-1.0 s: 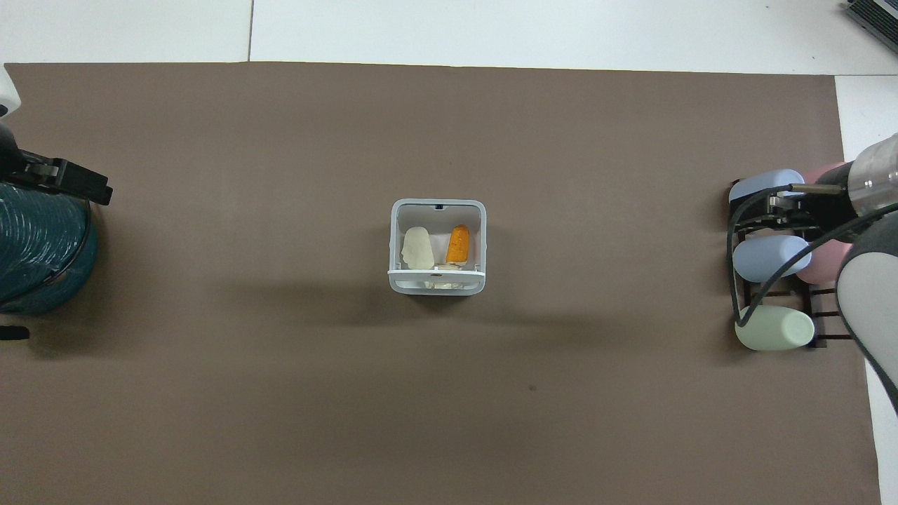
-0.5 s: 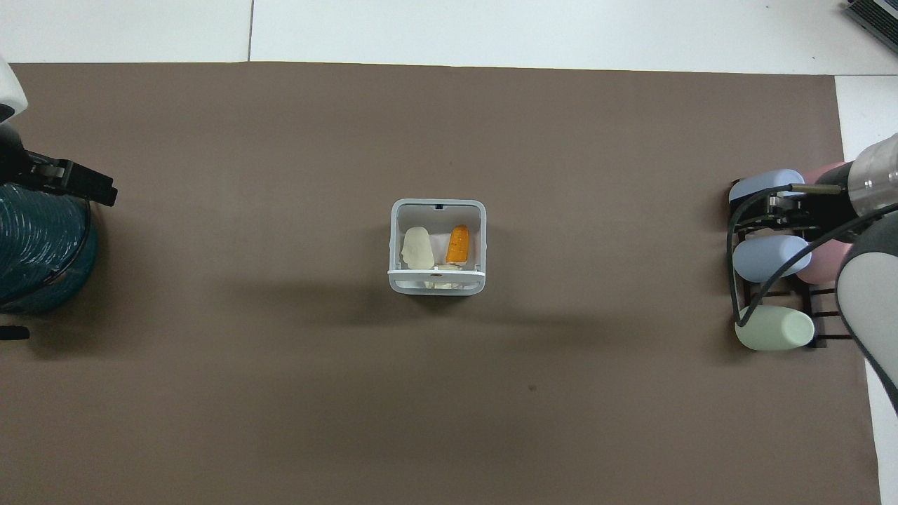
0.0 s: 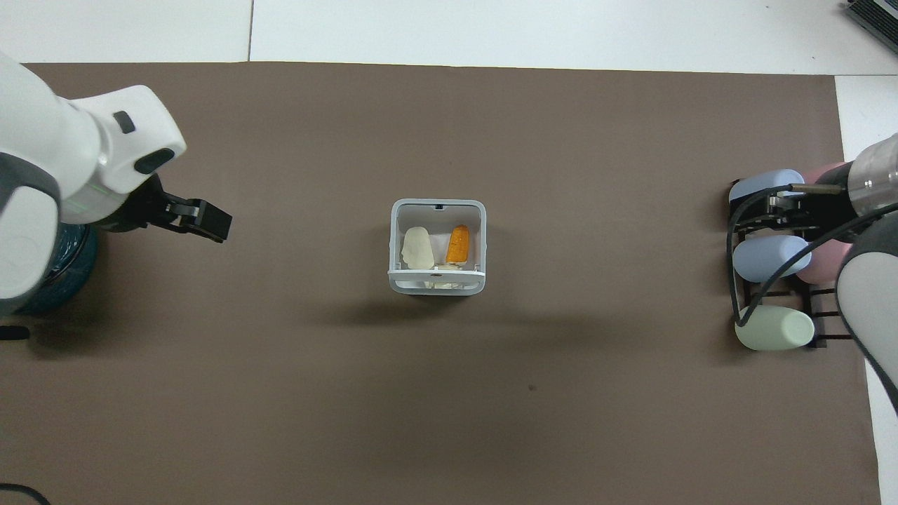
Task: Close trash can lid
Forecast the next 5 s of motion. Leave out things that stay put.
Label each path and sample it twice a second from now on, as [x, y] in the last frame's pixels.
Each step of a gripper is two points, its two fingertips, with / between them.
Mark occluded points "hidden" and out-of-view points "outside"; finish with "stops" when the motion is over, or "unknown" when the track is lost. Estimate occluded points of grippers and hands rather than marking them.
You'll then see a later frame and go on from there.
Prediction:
white trash can lid: [438, 279] [438, 279] [438, 279] [438, 279] [438, 279] [438, 270] [438, 254] [438, 251] [438, 248] [438, 255] [438, 277]
robot's left gripper: [220, 232]/[149, 219] [306, 291]/[255, 285] [356, 315]/[329, 313] [416, 316]/[407, 316] [436, 287]/[429, 288] [430, 268]/[427, 269] [404, 233]/[402, 234] [401, 219]/[401, 220] [403, 210]/[403, 210] [413, 193]/[413, 193] [412, 173]/[411, 174]

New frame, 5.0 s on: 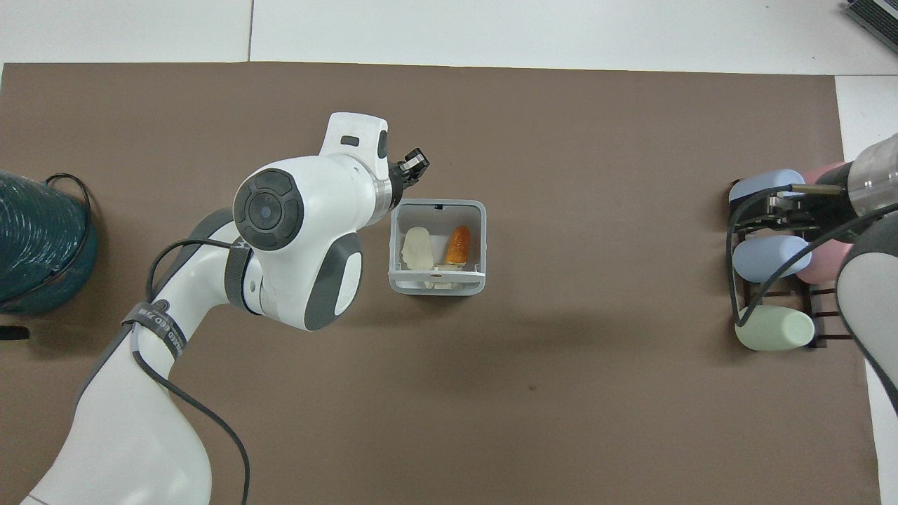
white trash can lid: [438, 279] [438, 279] [438, 279] [438, 277] [438, 262] [438, 248] stops
robot's left gripper: [412, 173]/[412, 174] [362, 176]/[362, 177] [411, 254]/[410, 254] [442, 310]/[442, 310] [431, 247]/[431, 247] [431, 223]/[430, 224] [434, 218]/[434, 218] [436, 214]/[436, 215] [360, 198]/[359, 198] [164, 195]/[164, 195] [87, 201]/[67, 210]

